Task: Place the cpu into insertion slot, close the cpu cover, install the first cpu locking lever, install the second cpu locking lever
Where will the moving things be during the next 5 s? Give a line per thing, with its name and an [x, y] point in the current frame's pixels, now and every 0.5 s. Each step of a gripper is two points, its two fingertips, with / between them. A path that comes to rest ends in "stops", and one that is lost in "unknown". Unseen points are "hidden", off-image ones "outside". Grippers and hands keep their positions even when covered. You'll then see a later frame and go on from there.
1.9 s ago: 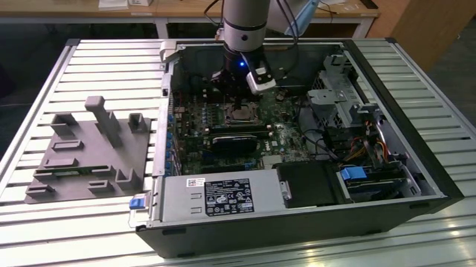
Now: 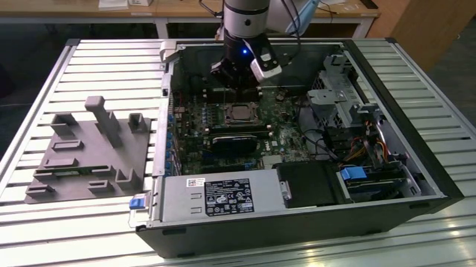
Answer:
gripper: [239, 102]/[239, 102] [239, 101]/[239, 101] [239, 101]/[239, 101] [233, 101]/[233, 101] [227, 101]/[227, 101] [225, 101]/[225, 101] [222, 98]/[222, 98] [222, 93]/[221, 93] [221, 90]/[221, 90] stops

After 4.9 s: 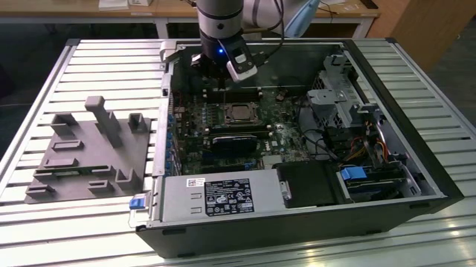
metal cpu locking lever: [225, 96] [229, 97] [234, 97] stops
gripper: [224, 89]/[224, 89] [226, 89]/[226, 89] [226, 89]/[226, 89] [227, 89]/[227, 89] [230, 90]/[230, 90] [233, 90]/[233, 90] [235, 91]/[235, 91] [235, 92]/[235, 92] [237, 93]/[237, 94] [239, 95]/[239, 95] [240, 96]/[240, 96]

